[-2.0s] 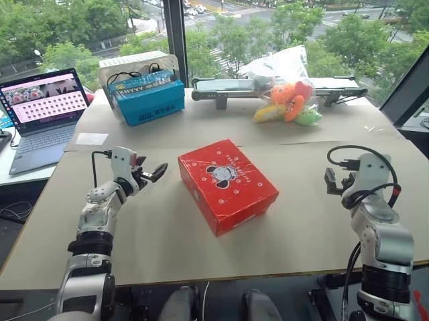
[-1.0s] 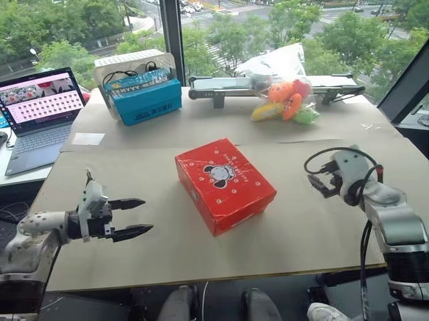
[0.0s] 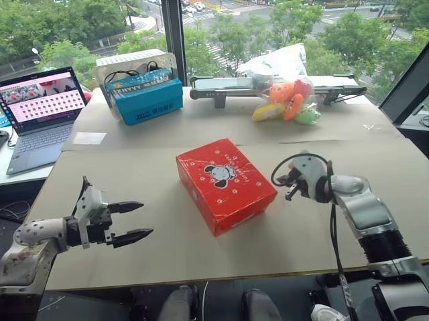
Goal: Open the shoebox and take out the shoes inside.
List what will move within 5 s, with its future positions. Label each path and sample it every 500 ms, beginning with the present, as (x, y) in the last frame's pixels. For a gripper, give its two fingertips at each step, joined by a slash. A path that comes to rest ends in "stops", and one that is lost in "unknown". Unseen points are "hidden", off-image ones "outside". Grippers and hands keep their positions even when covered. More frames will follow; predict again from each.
red shoebox: (225, 187) (219, 185) (214, 175) (188, 182) (170, 197) (180, 199) (180, 199) (180, 199) (184, 197) (181, 196) (180, 196)
brown shoe with white stripes: hidden hidden hidden (227, 183) (223, 183) (225, 183) (223, 182) (221, 180) (223, 174) (218, 173) (217, 173)
left gripper: (144, 205)/(153, 229) (147, 201)/(156, 227) (126, 201)/(137, 226) (101, 193)/(113, 219) (60, 174)/(75, 201) (108, 190)/(117, 219) (121, 189)/(129, 217) (133, 187)/(142, 215) (138, 187)/(147, 214) stops
right gripper: (276, 181)/(285, 177) (252, 188)/(253, 183) (232, 159)/(233, 154) (158, 163)/(162, 159) (149, 174)/(153, 171) (177, 159)/(181, 155) (186, 169)/(192, 163) (196, 180)/(203, 171) (205, 178)/(214, 167) (202, 182)/(212, 171) (201, 181)/(212, 170)

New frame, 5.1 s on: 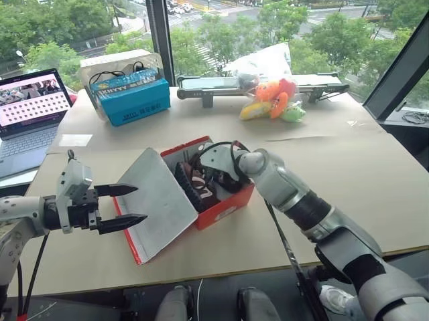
red shoebox: (180, 196) (179, 197) (178, 196) (194, 186) (230, 162) (236, 159) (245, 154) (237, 155) (225, 161) (222, 164) (197, 186)
brown shoe with white stripes: (217, 173) (216, 173) (217, 170) (229, 158) (251, 139) (253, 136) (271, 129) (267, 137) (250, 144) (251, 144) (227, 161)
brown shoe with white stripes: (196, 189) (194, 189) (193, 190) (206, 181) (236, 157) hidden (255, 144) (246, 145) (233, 150) (231, 152) (208, 171)
left gripper: (139, 189)/(148, 216) (138, 188)/(148, 215) (139, 187)/(148, 214) (140, 186)/(149, 213) (141, 185)/(149, 212) (143, 185)/(150, 212) (144, 184)/(151, 212) (144, 184)/(152, 212) (145, 184)/(152, 212) (147, 184)/(154, 212) (152, 182)/(158, 211)
right gripper: (202, 181)/(212, 170) (201, 175)/(208, 168) (202, 166)/(206, 161) (216, 152)/(219, 148) (244, 136)/(246, 131) (251, 136)/(253, 132) (270, 130)/(273, 126) (259, 138)/(262, 133) (242, 144)/(246, 139) (245, 142)/(248, 137) (224, 158)/(226, 153)

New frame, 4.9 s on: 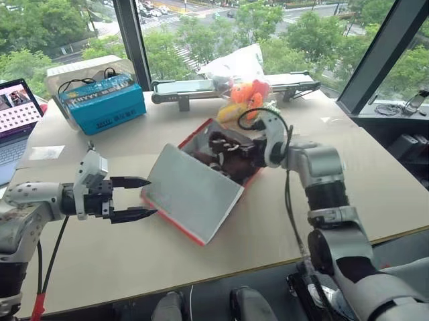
red shoebox: (202, 181) (177, 206) (180, 207) (184, 207) (184, 206) (185, 205) (192, 205) stops
brown shoe with white stripes: (232, 157) (208, 177) (207, 151) (292, 137) (291, 146) (291, 156) (297, 162) stops
brown shoe with white stripes: (212, 167) (190, 189) (196, 191) (199, 189) (200, 189) (200, 188) (205, 188) (205, 188) (203, 187) (205, 184) (208, 168)
right gripper: (229, 154)/(231, 149) (205, 173)/(207, 169) (207, 148)/(209, 144) (290, 136)/(292, 131) (263, 144)/(269, 136) (236, 152)/(247, 141) (216, 170)/(227, 159) (204, 190)/(213, 180) (200, 191)/(207, 182) (204, 180)/(207, 177) (209, 165)/(212, 160)

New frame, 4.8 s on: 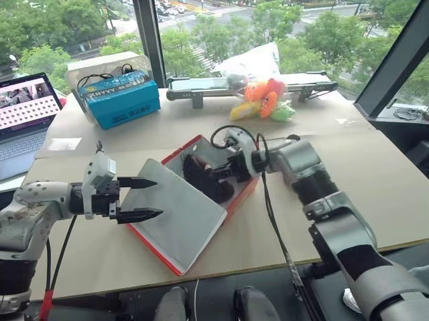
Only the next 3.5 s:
red shoebox: (191, 204) (194, 203) (190, 203) (184, 202) (182, 203) (184, 202) (190, 201) (193, 200)
brown shoe with white stripes: (296, 160) (296, 160) (291, 159) (286, 157) (283, 157) (273, 157) (280, 159) (284, 160)
brown shoe with white stripes: (207, 179) (209, 152) hidden hidden (313, 155) (311, 156) (320, 156) (326, 156)
left gripper: (158, 183)/(164, 211) (159, 183)/(165, 211) (159, 183)/(165, 211) (159, 183)/(165, 211) (160, 184)/(165, 212) (160, 184)/(165, 212) (117, 178)/(137, 189) (88, 183)/(117, 183)
right gripper: (207, 175)/(210, 171) (212, 150)/(215, 145) (286, 161)/(289, 156) (336, 167)/(340, 163) (302, 156)/(310, 151) (295, 148)/(314, 143) (300, 163)/(321, 159) (304, 180)/(326, 178)

